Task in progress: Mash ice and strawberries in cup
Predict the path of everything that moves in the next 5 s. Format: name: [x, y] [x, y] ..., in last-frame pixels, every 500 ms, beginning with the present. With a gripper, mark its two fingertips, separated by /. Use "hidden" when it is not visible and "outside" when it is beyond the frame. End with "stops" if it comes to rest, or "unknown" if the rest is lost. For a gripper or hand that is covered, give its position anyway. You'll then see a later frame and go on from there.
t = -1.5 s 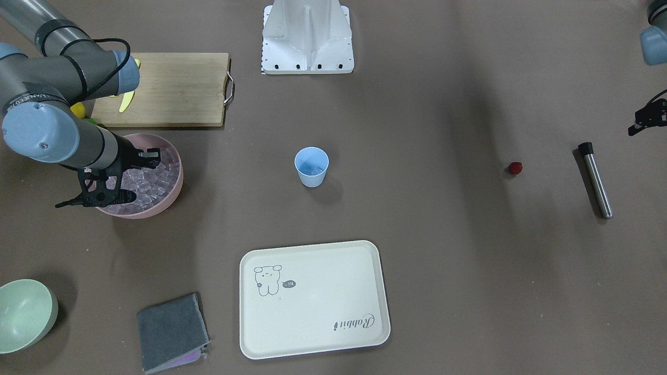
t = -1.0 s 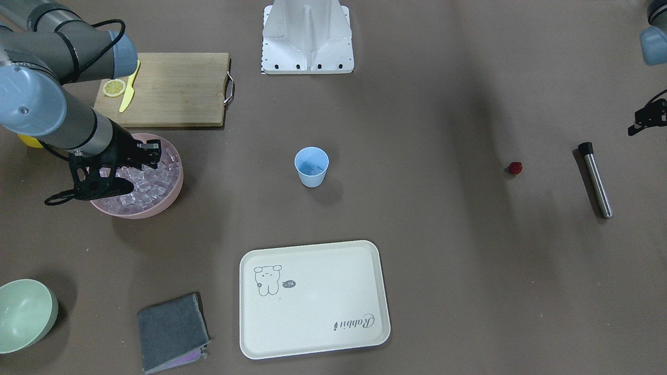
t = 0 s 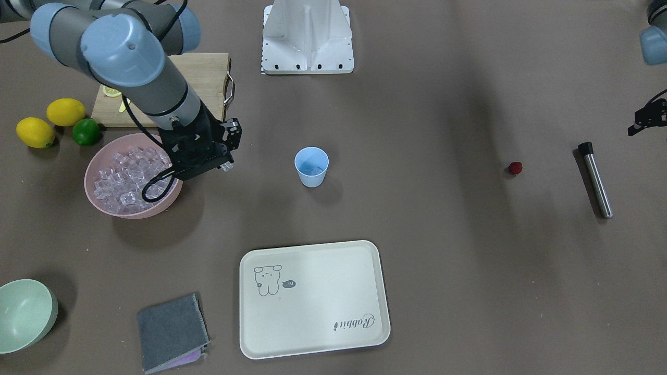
clear ice cube: [226, 166] [260, 167] [295, 168] [311, 169] stops
robot's left gripper: outside/[631, 133] outside/[631, 133] [664, 142]/[629, 132] [663, 141]/[628, 131] [663, 142]/[628, 131] [663, 145]/[627, 134] [646, 151]/[610, 141] [582, 162]/[547, 153] [551, 172]/[517, 163] [547, 181]/[514, 172] [545, 181]/[512, 172]
robot's right gripper: [232, 159]/[223, 164] [283, 158]/[274, 163] [309, 161]/[300, 166] [315, 163]/[306, 167] [318, 158]/[294, 168] [287, 156]/[249, 170] [204, 170]/[164, 187] [121, 178]/[78, 196] [48, 179]/[2, 197] [3, 182]/outside outside

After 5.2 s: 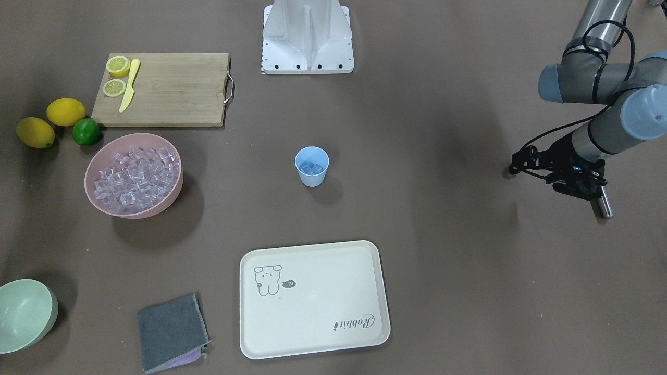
robot's left gripper: [545, 181]/[512, 172] [545, 180]/[512, 170] [541, 176]/[510, 166] [529, 175]/[510, 169] [522, 174]/[511, 171] [511, 174]/[501, 170] [480, 176]/[469, 172] [435, 159]/[423, 155] [385, 144]/[373, 139] [347, 146]/[335, 142] [323, 149]/[312, 145]

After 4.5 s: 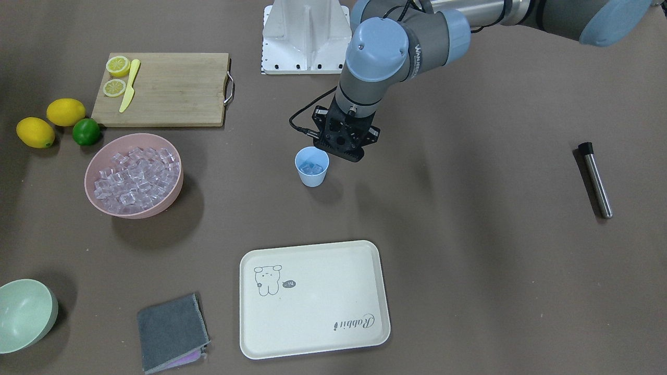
robot's left gripper: [345, 146]/[334, 142] [322, 150]/[311, 145] [319, 158]/[308, 154] [331, 164]/[302, 153] [372, 180]/[334, 169] [439, 201]/[400, 191] [503, 218]/[465, 208] [556, 233]/[516, 223] [625, 232]/[585, 223] [651, 215]/[613, 211] [657, 211]/[619, 208]

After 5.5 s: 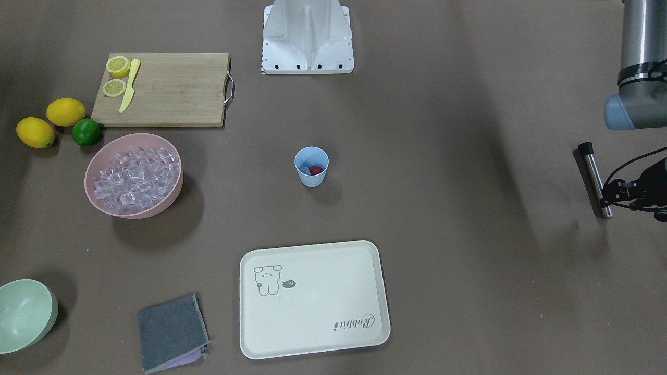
steel muddler with black tip: [596, 180] [596, 180] [596, 180] [595, 180] [594, 180] [589, 189] [584, 199] [579, 209] [559, 212] [524, 212] [476, 212]
robot's left gripper: [632, 208]/[603, 204] [619, 207]/[596, 203] [615, 207]/[595, 204] [614, 207]/[595, 204] [610, 207]/[597, 206] [608, 208]/[597, 207] [614, 220]/[603, 219] [600, 242]/[588, 241] [567, 251]/[553, 248] [545, 248]/[531, 244] [507, 256]/[492, 250]

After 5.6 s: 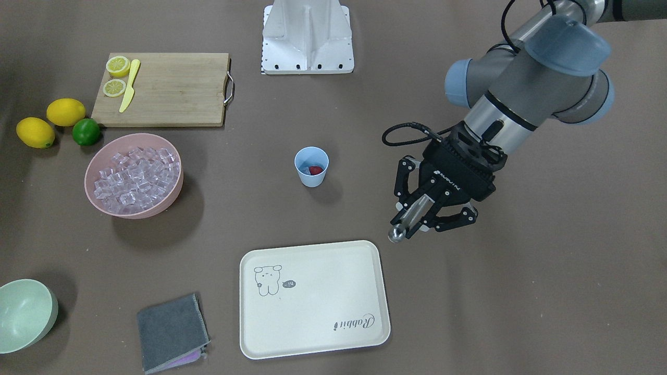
steel muddler with black tip: [416, 211] [381, 189] [346, 166] [311, 143] [308, 146] [306, 149] [303, 152] [304, 157] stops
robot's left gripper: [406, 235]/[394, 224] [324, 186]/[315, 174] [298, 139]/[291, 126] [306, 144]/[300, 131] [302, 144]/[296, 132] [302, 149]/[296, 137] [299, 154]/[293, 142] [299, 157]/[293, 145] [302, 162]/[295, 150] stops

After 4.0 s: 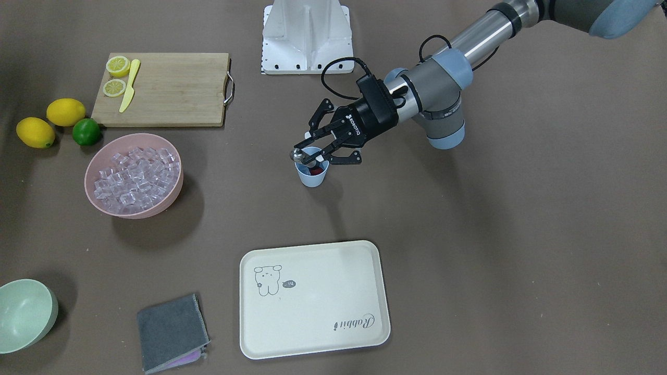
steel muddler with black tip: [305, 161] [306, 161] [306, 161] [307, 162] [320, 168] [388, 187] [456, 206] [521, 212] [582, 200] [595, 183] [594, 165]
robot's left gripper: [302, 162]/[296, 150] [302, 161]/[295, 149] [305, 162]/[298, 150] [304, 162]/[298, 151] [312, 167]/[304, 155] [358, 194]/[349, 182] [457, 226]/[447, 217] [560, 240]/[550, 234] [618, 229]/[608, 226] [607, 195]/[599, 192] [607, 184]/[599, 182]

